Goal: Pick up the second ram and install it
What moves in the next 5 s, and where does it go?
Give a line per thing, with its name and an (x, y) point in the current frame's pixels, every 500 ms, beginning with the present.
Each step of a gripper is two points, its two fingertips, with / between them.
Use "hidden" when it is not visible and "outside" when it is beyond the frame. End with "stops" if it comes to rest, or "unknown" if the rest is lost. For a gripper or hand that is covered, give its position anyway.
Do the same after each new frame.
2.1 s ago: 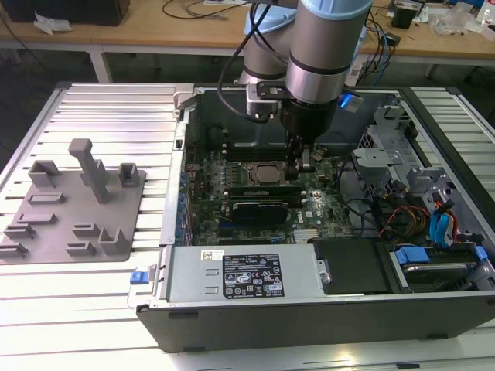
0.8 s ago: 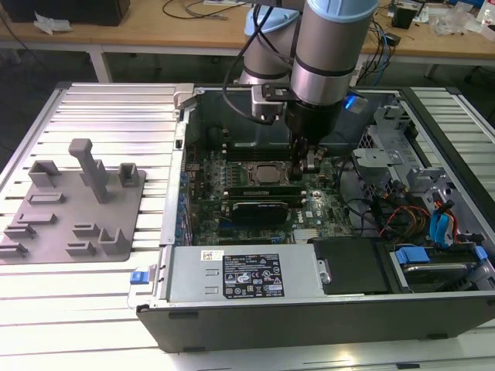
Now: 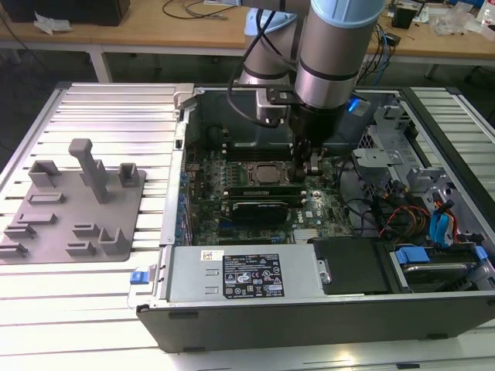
gripper: (295, 189)/(295, 189) (294, 190)/(294, 190) (294, 192)/(294, 192) (293, 193)/(293, 193) (293, 195)/(293, 195) (293, 193)/(293, 193) (294, 189)/(294, 189) (294, 189)/(294, 189) (290, 189)/(290, 189) (285, 189)/(285, 189) (279, 189)/(279, 189)

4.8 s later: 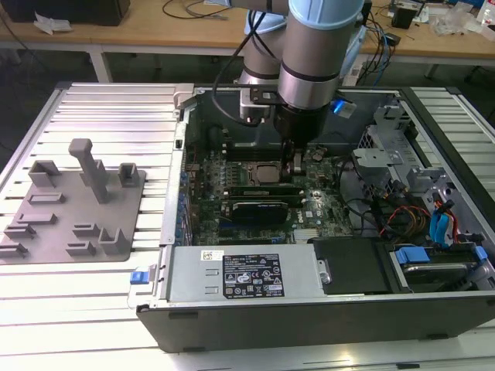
gripper: (283, 189)/(283, 189) (276, 189)/(276, 189) (267, 189)/(267, 189) (252, 190)/(252, 190) (247, 192)/(247, 192) (247, 193)/(247, 193) (247, 195)/(247, 195) (247, 196)/(247, 196) (247, 194)/(247, 194) (248, 186)/(248, 186) (251, 185)/(251, 185)

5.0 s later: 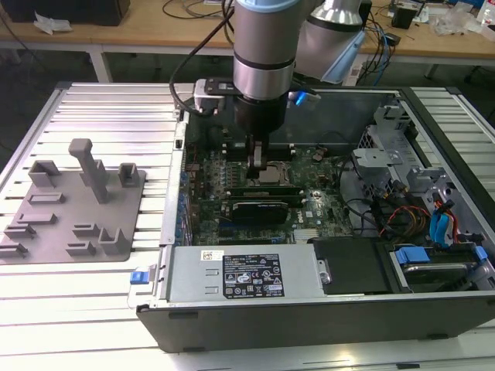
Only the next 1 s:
gripper: (251, 185)/(251, 185) (263, 185)/(263, 185) (270, 185)/(270, 185)

